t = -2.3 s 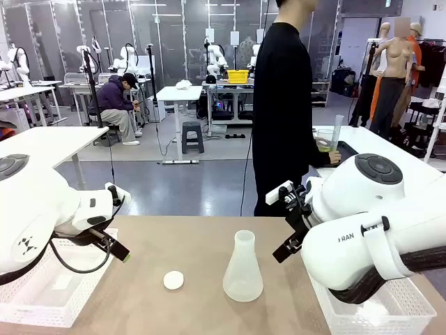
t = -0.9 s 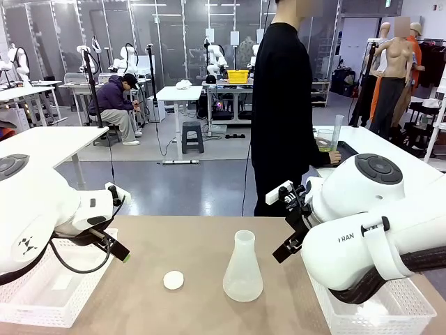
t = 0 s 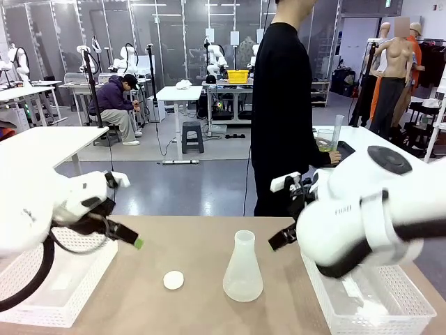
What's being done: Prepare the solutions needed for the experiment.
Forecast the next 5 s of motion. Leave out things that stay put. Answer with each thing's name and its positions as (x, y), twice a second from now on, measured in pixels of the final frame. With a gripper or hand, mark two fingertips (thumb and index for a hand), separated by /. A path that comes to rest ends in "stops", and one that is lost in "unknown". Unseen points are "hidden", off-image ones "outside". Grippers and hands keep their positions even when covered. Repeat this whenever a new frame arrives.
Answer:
plastic graduated cylinder: (335, 139) (335, 139) (335, 139) (335, 139) (330, 137) (299, 140) (265, 147) (229, 158) (192, 169) (178, 179) (167, 187)
clear plastic beaker: (325, 141) (325, 141) (325, 141) (325, 141) (325, 141) (318, 141) (300, 152) (273, 168) (246, 185) (249, 201) (241, 204)
hand on the left: (337, 152)/(341, 156) outside outside outside (332, 144)/(335, 149) (302, 147)/(304, 153) (269, 156)/(269, 162) (234, 168)/(232, 174) (199, 179)/(194, 187) (186, 191)/(179, 200) (175, 200)/(168, 208)
hand on the right: outside outside outside (315, 134)/(319, 131) (317, 133)/(323, 129) (311, 131)/(317, 130) (295, 139)/(302, 141) (273, 152)/(281, 160) (252, 165)/(260, 179) (255, 179)/(263, 193) (246, 183)/(254, 196)
robot's left gripper: (140, 245)/(118, 236) (119, 207)/(107, 212) (120, 209)/(109, 216) (115, 184)/(118, 199) (111, 189)/(119, 209) (103, 186)/(107, 217) stops
robot's right gripper: (298, 236)/(272, 248) (289, 216)/(268, 205) (290, 219)/(270, 206) (285, 210)/(272, 188) (276, 198)/(279, 168) (279, 196)/(285, 165) (290, 211)/(285, 194) (310, 215)/(303, 221) (328, 222)/(323, 238) (329, 223)/(324, 240) (328, 215)/(334, 238)

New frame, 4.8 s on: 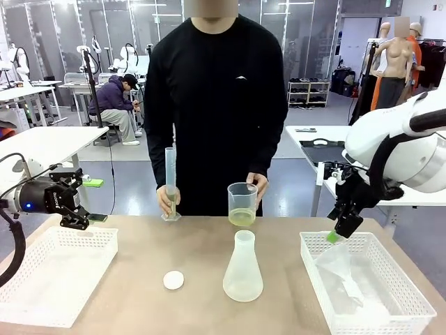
translucent plastic funnel: (338, 267) (338, 267) (338, 267) (338, 267) (338, 267) (338, 267) (338, 267) (337, 267) (337, 262) (340, 246) (353, 199)
plastic graduated cylinder: (171, 185) (161, 190) (164, 191) (170, 190) (182, 191) (184, 191) (185, 191) (187, 191) stops
hand on the left: (178, 198)/(171, 206) (169, 203)/(164, 211) (173, 205)/(168, 213) (180, 204)/(174, 211) (190, 204)/(185, 211) (192, 205)/(187, 211) (192, 206)/(188, 211) (195, 205)/(191, 211) (197, 204)/(193, 210) stops
hand on the right: (249, 183)/(256, 196) (242, 182)/(249, 195) (242, 184)/(250, 196) (242, 186)/(249, 197) (249, 185)/(256, 191) (250, 184)/(257, 190) (251, 184)/(256, 190) (252, 183)/(258, 189) (254, 182)/(259, 188) stops
robot's right gripper: (330, 221)/(328, 240) (322, 214)/(333, 237) (322, 214)/(334, 237) (328, 227)/(344, 246) (326, 236)/(344, 252) (330, 248)/(349, 261) (333, 254)/(348, 264) (340, 259)/(344, 262) (342, 258)/(344, 259) (345, 239)/(346, 240) (357, 201)/(358, 203)

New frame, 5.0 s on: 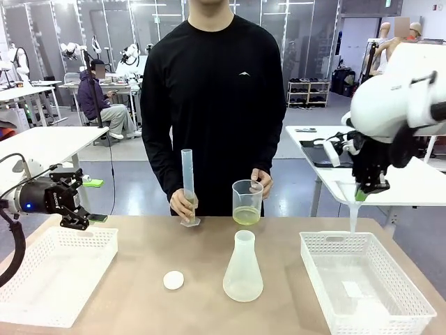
translucent plastic funnel: (353, 199) (357, 191) (360, 183) (362, 177) (339, 184) (300, 195) (274, 195) (251, 191) (243, 192) (244, 197) (246, 203)
robot's right gripper: (357, 201)/(358, 203) (372, 179)/(373, 181) (370, 182)/(370, 184) (371, 180)/(372, 182) (360, 180)/(361, 182) (308, 199)/(309, 201) (270, 199)/(272, 201) (253, 195)/(254, 197) (251, 195)/(252, 197) (252, 201)/(254, 203) (255, 208)/(256, 210)

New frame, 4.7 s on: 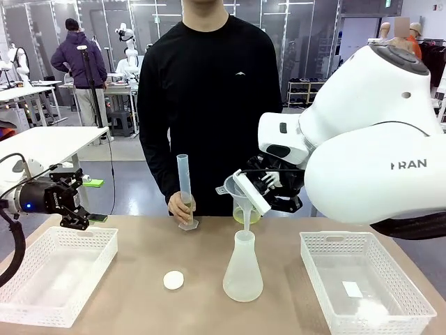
translucent plastic funnel: (245, 198) (247, 206) (245, 214) (246, 218) (246, 222) (245, 226) stops
clear plastic beaker: (247, 201) (247, 201) (247, 202) (248, 201) (248, 201) (248, 200) (248, 200) (247, 200) (249, 200) (254, 197) (260, 195)
hand on the left: (194, 205)/(191, 211) (194, 205)/(190, 211) (194, 205)/(190, 211) (195, 205)/(191, 211) (195, 205)/(191, 211) (195, 204)/(191, 211) (195, 204)/(191, 211) (194, 205)/(189, 211) (192, 205)/(188, 212) (188, 202)/(182, 210) (188, 197)/(180, 208)
hand on the right: (253, 179)/(260, 185) (253, 179)/(260, 185) (254, 179)/(261, 185) (254, 179)/(261, 185) (254, 179)/(261, 184) (254, 178)/(261, 184) (254, 178)/(261, 184) (254, 178)/(261, 184) (255, 178)/(262, 184) (260, 177)/(266, 185) (264, 174)/(271, 182)
robot's right gripper: (254, 203)/(255, 205) (255, 212)/(257, 214) (253, 219)/(255, 221) (254, 227)/(255, 229) (254, 229)/(255, 231) (249, 222)/(259, 235) (245, 215)/(262, 238) (245, 213)/(263, 238) (245, 213)/(263, 238) (246, 190)/(263, 218) (307, 159)/(312, 185)

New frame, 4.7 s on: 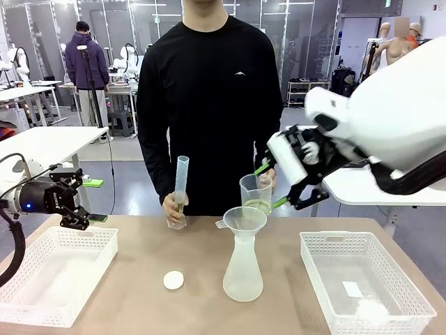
plastic graduated cylinder: (180, 193) (187, 193) (194, 194) (199, 194) (199, 193) (199, 191) (200, 188) (202, 184) (202, 184) (198, 185) (186, 184)
clear plastic beaker: (256, 196) (263, 194) (269, 191) (274, 189) (277, 188) (278, 187) (277, 186) (275, 185) (273, 184) (271, 187) (264, 193)
hand on the left: (187, 201)/(179, 209) (188, 195)/(181, 207) (189, 189)/(182, 204) (190, 184)/(183, 201) (190, 182)/(182, 198) (190, 179)/(181, 195) (191, 175)/(181, 191) (193, 170)/(182, 186) (194, 170)/(183, 185) (193, 177)/(184, 189) (190, 189)/(186, 195)
hand on the right: (262, 177)/(268, 185) (265, 173)/(272, 180) (267, 169)/(276, 175) (269, 167)/(278, 171) (268, 166)/(277, 170) (265, 167)/(275, 169) (260, 168)/(269, 169) (253, 169)/(261, 168) (251, 169)/(258, 167) (256, 170)/(264, 170) (266, 172)/(273, 177)
robot's right gripper: (264, 173)/(277, 203) (325, 157)/(326, 181) (325, 157)/(326, 181) (354, 184)/(348, 194) (348, 207)/(343, 195) (351, 201)/(349, 182) (347, 213)/(344, 193) (346, 225)/(344, 198) (340, 217)/(341, 190) stops

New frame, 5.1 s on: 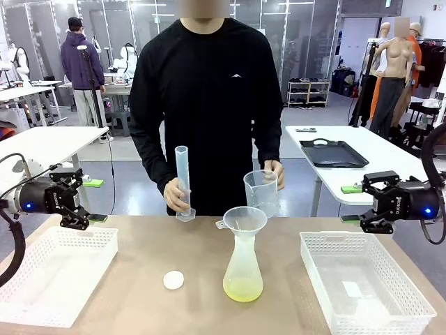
plastic graduated cylinder: (184, 184) (189, 184) (194, 184) (227, 186) (300, 191) (313, 208) (325, 225) (328, 229) stops
clear plastic beaker: (262, 194) (267, 193) (273, 192) (297, 199) (351, 218) (355, 233) (359, 249) stops
hand on the left: (190, 191)/(186, 196) (193, 190)/(191, 196) (196, 189)/(197, 195) (228, 189)/(231, 196) (302, 191)/(308, 200) (286, 193)/(292, 200) (270, 196)/(275, 200) (237, 203)/(240, 208) (200, 211)/(199, 217) (162, 219)/(159, 227) (155, 221)/(152, 230)
hand on the right: (268, 172)/(275, 178) (271, 172)/(280, 178) (275, 172)/(285, 177) (298, 179)/(309, 184) (351, 195)/(363, 201) (345, 198)/(357, 203) (340, 200)/(350, 205) (317, 202)/(325, 208) (290, 205)/(296, 211) (262, 207)/(266, 214) (257, 210)/(261, 217)
robot's right gripper: (341, 218)/(341, 191) (341, 218)/(341, 191) (341, 218)/(341, 191) (341, 218)/(341, 191) (341, 217)/(341, 190) (350, 202)/(338, 179) (359, 193)/(339, 173) (359, 193)/(340, 172) (346, 196)/(326, 176) (296, 207)/(271, 192) (280, 208)/(254, 197)

